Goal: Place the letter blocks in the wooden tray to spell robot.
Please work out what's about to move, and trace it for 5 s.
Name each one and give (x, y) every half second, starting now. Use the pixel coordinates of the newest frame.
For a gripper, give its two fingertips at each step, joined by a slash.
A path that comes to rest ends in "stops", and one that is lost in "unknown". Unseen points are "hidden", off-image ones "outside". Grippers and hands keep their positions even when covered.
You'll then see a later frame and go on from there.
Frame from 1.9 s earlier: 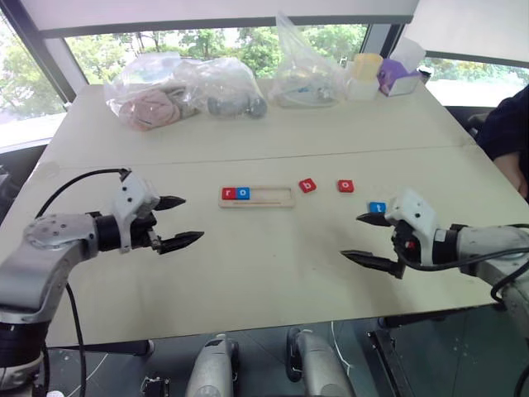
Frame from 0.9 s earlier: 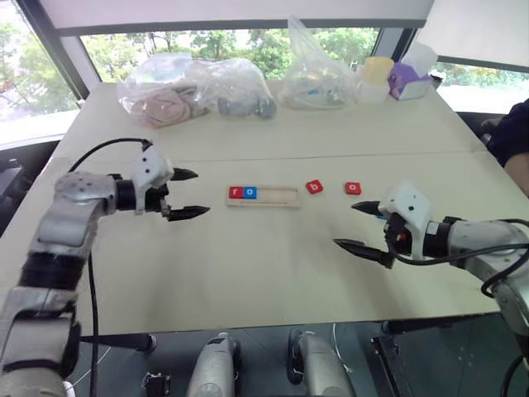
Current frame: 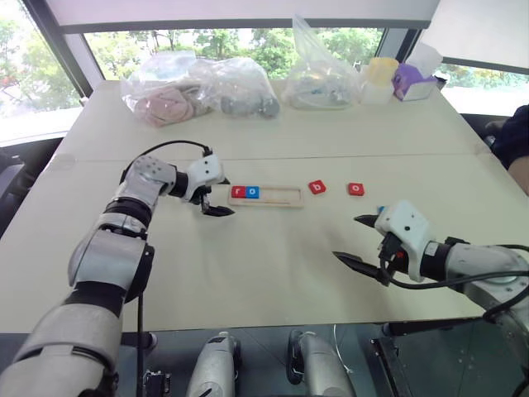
wooden tray: (265, 196) (267, 196) (268, 197) (268, 197) (266, 196) (265, 219) (265, 246) (260, 257) (259, 259) (259, 262) (261, 264)
red letter r block: (238, 192) (239, 192) (241, 192) (241, 193) (241, 195) (240, 215) (239, 237) (232, 251) (230, 258) (230, 262) (231, 263)
blue letter o block: (252, 192) (254, 192) (255, 193) (255, 193) (256, 194) (256, 215) (255, 240) (249, 252) (247, 256) (248, 260) (250, 261)
red letter b block: (317, 187) (318, 188) (319, 189) (318, 189) (317, 189) (315, 190) (314, 190) (307, 190) stops
red letter o block: (355, 189) (356, 190) (357, 191) (356, 191) (354, 192) (353, 192) (352, 192) (343, 190) stops
blue letter t block: (387, 213) (388, 213) (388, 214) (388, 215) (385, 215) (384, 215) (384, 215) (375, 212) (375, 212) (375, 213) hidden
left gripper: (231, 183)/(235, 213) (233, 184)/(238, 213) (235, 184)/(241, 213) (237, 183)/(246, 209) (238, 189)/(244, 209) (238, 208)/(240, 230) (238, 229)/(236, 254) (230, 243)/(231, 270) (226, 250)/(233, 277) (226, 254)/(233, 281) (227, 250)/(235, 285)
right gripper: (354, 218)/(332, 252) (357, 224)/(335, 258) (360, 229)/(336, 262) (360, 231)/(337, 264) (361, 231)/(337, 265) (355, 229)/(332, 263) (348, 227)/(326, 261) (345, 226)/(325, 262) (339, 224)/(322, 261) stops

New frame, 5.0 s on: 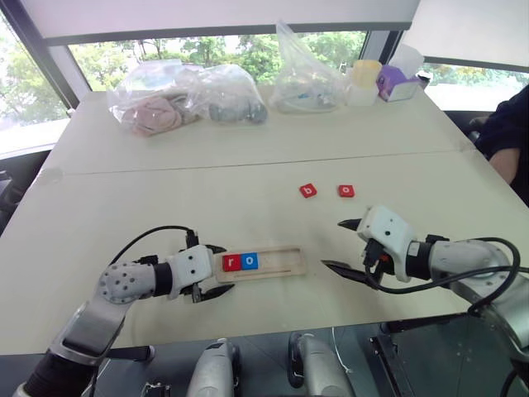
red letter b block: (308, 190) (308, 190) (304, 189) (304, 188) (301, 188) (321, 204) (340, 237) (338, 243) stops
left gripper: (227, 250)/(235, 285) (229, 255)/(238, 294) (211, 232)/(223, 273) (199, 234)/(213, 273) (199, 236)/(213, 277) (202, 238)/(215, 280) (214, 239)/(224, 282) (216, 240)/(226, 282) (214, 237)/(224, 278) (209, 229)/(218, 270) (209, 244)/(216, 287)
right gripper: (337, 224)/(321, 261) (334, 227)/(318, 263) (326, 205)/(308, 237) (304, 177)/(287, 190) (295, 176)/(286, 190) (318, 195)/(310, 207) (335, 227)/(328, 240) (331, 233)/(325, 244) (342, 217)/(322, 249) (333, 227)/(340, 265) (333, 232)/(341, 268)

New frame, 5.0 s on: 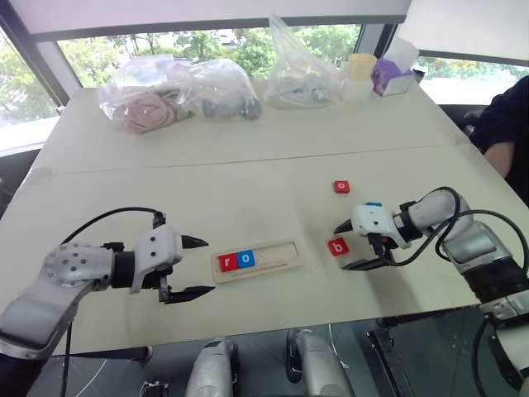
red letter b block: (338, 246) (306, 250) (274, 254) (268, 256) (264, 256) stops
red letter o block: (341, 187) (341, 187) (341, 187) (341, 187) (341, 187) hidden (338, 186) (339, 189) (341, 205) (338, 235) (338, 253)
left gripper: (209, 244)/(216, 287) (209, 244)/(215, 287) (208, 243)/(215, 286) (209, 245)/(215, 288) (210, 245)/(217, 289) (212, 245)/(220, 289) (218, 244)/(225, 288) (220, 244)/(227, 287) stops
right gripper: (333, 232)/(341, 268) (303, 238)/(308, 266) (274, 244)/(275, 264) (267, 243)/(271, 268) (261, 241)/(266, 271) (274, 206)/(272, 237) (315, 171)/(307, 189) (331, 176)/(324, 192) (335, 194)/(329, 207) (334, 224)/(327, 236) (334, 241)/(323, 255)

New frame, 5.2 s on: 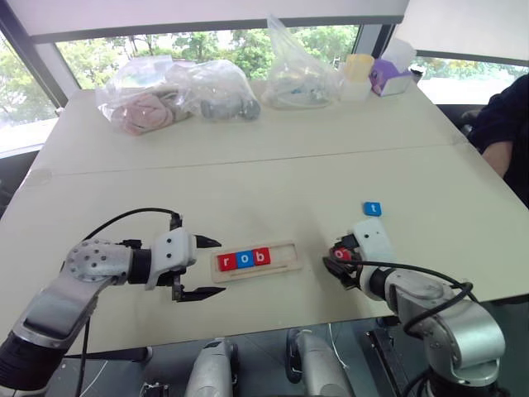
red letter o block: (340, 254) (338, 254) (341, 256) (320, 255) (293, 254) (277, 254) (278, 252) stops
right gripper: (335, 242)/(322, 258) (346, 240)/(343, 277) (337, 240)/(340, 272) (318, 245)/(320, 266) (293, 244)/(295, 265) (277, 244)/(279, 264) (278, 242)/(280, 262) (278, 239)/(281, 258) (277, 236)/(281, 258) (275, 222)/(282, 258) (278, 216)/(282, 252)

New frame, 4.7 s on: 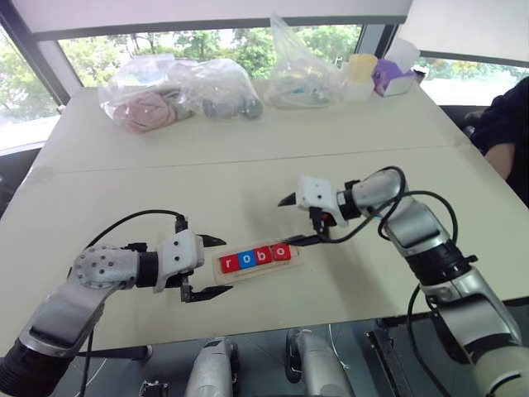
red letter o block: (281, 251) (280, 251) (280, 250) (280, 250) (278, 250) (272, 252) stops
blue letter t block: (374, 209) hidden hidden hidden hidden hidden (371, 208) (370, 208) (368, 208) (344, 226) (331, 240)
right gripper: (277, 205)/(281, 241) (279, 223)/(283, 260) (279, 225)/(285, 262) (287, 215)/(290, 251) (287, 211)/(289, 246) (279, 216)/(281, 252) (328, 165)/(313, 197) (361, 183)/(350, 204) (365, 194)/(359, 210) (347, 214)/(336, 230) (336, 229)/(324, 244)

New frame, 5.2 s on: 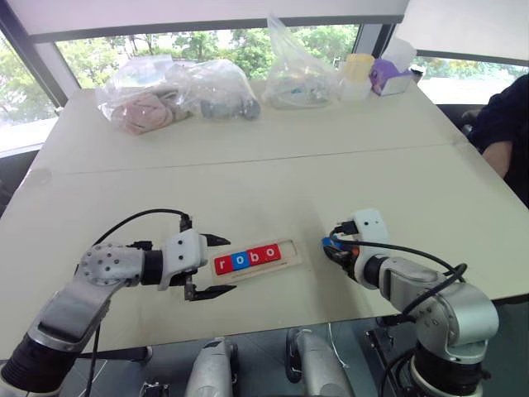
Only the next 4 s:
blue letter t block: (331, 244) (331, 246) (330, 245) (329, 245) (306, 247) (294, 247) (290, 248) stops
right gripper: (334, 232)/(323, 247) (351, 229)/(341, 261) (340, 233)/(335, 258) (329, 237)/(330, 255) (306, 238)/(308, 256) (293, 237)/(296, 257) (290, 238)/(293, 256) (284, 234)/(293, 263) (290, 190)/(288, 220)

